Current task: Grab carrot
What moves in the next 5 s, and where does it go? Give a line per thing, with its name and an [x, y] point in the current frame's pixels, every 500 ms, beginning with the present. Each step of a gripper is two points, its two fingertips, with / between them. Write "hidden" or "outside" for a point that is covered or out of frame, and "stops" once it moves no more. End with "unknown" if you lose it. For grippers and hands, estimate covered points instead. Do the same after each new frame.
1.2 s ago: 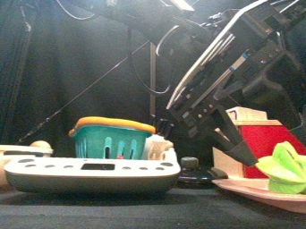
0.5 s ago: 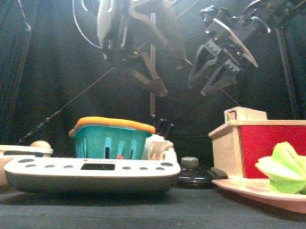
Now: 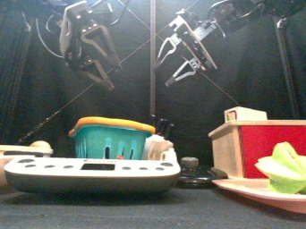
left gripper: [112, 89]/[119, 70] [99, 102]/[104, 87] [92, 101]/[98, 89] [87, 99]/[91, 87] [83, 100]/[87, 86] [82, 100]/[86, 86] [80, 102]/[85, 89] [79, 103]/[84, 90] stops
right gripper: [154, 70]/[166, 85] [131, 86]/[143, 97] [117, 82]/[128, 96] [111, 86]/[126, 100] [108, 90]/[124, 103] [107, 101]/[122, 109] [110, 130]/[125, 135] [111, 149]/[125, 153] [114, 156]/[128, 160] [112, 155]/[126, 159] [108, 153]/[124, 155]

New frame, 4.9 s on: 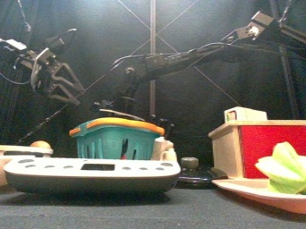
right gripper: [108, 153]/[123, 156] [108, 149]/[124, 151] [108, 158]/[124, 160] [107, 159]/[124, 160] [107, 155]/[123, 157] [106, 151]/[123, 153] [106, 152]/[123, 154] [109, 157]/[124, 158] [111, 161]/[124, 163] [112, 164]/[124, 165] [113, 165]/[124, 166]

